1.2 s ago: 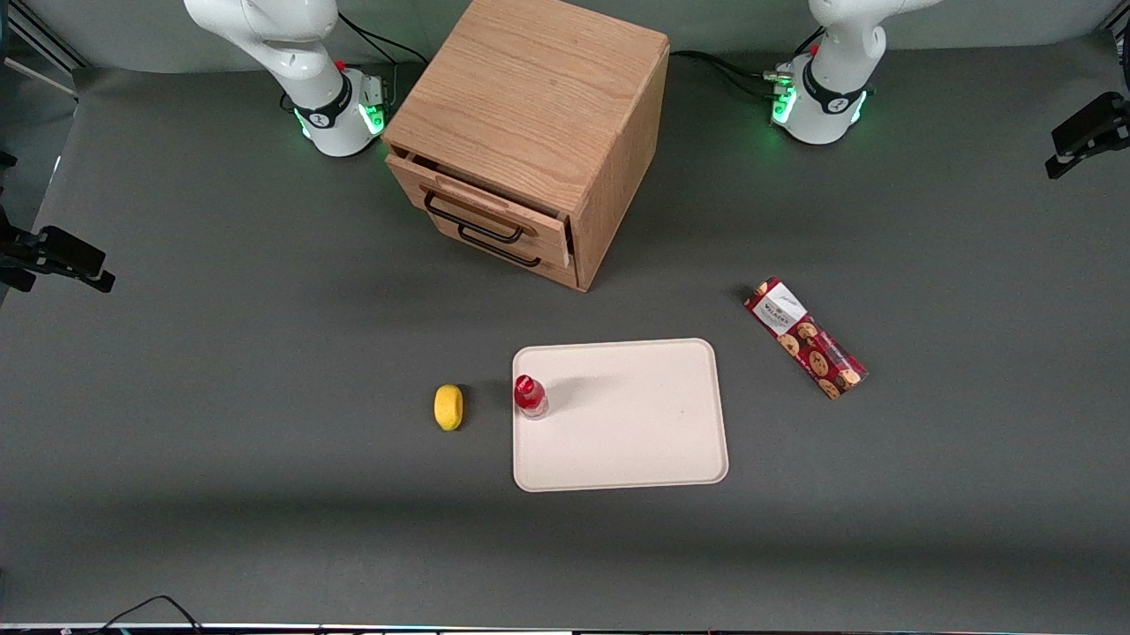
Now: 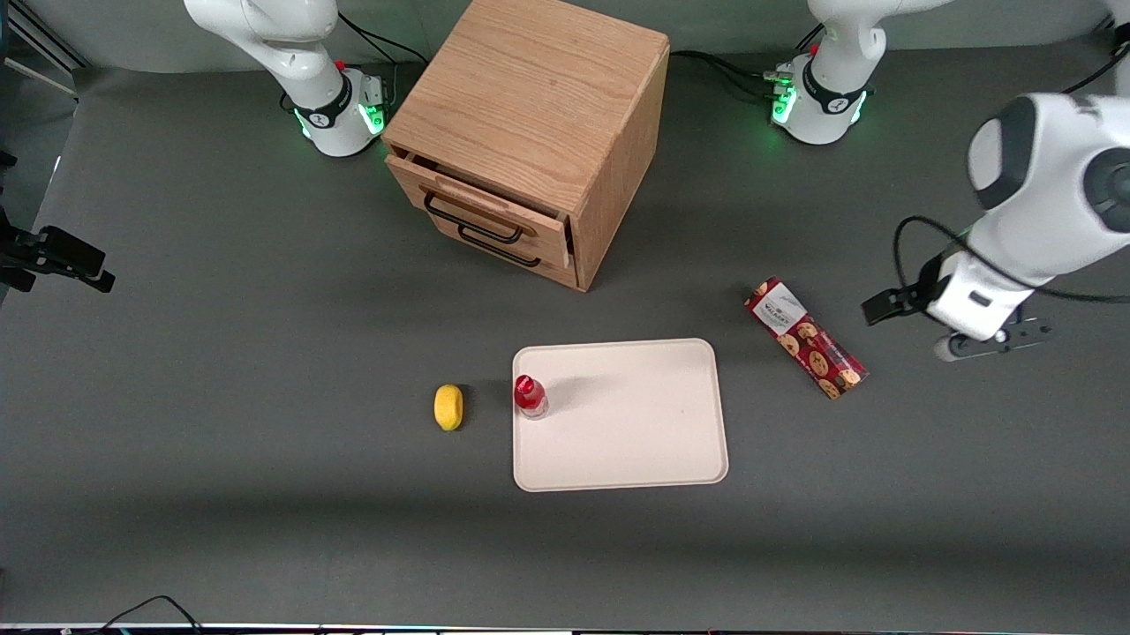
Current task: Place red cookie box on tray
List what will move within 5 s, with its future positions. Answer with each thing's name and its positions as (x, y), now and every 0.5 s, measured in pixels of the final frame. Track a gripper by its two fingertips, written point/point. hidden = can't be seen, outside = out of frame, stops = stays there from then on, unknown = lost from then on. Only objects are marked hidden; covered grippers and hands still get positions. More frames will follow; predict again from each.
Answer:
red cookie box: (805, 339) (805, 339) (804, 339) (804, 343) (815, 360) (799, 397) (727, 416) (694, 416) stops
gripper: (870, 319)/(927, 307) (809, 353)/(847, 328) (783, 353)/(815, 330) (791, 346)/(800, 340) (812, 361)/(816, 359) (794, 399)/(799, 398) (696, 415)/(701, 415) (689, 418)/(693, 418) (691, 413)/(695, 412) (673, 422)/(710, 420) (698, 436)/(751, 428)

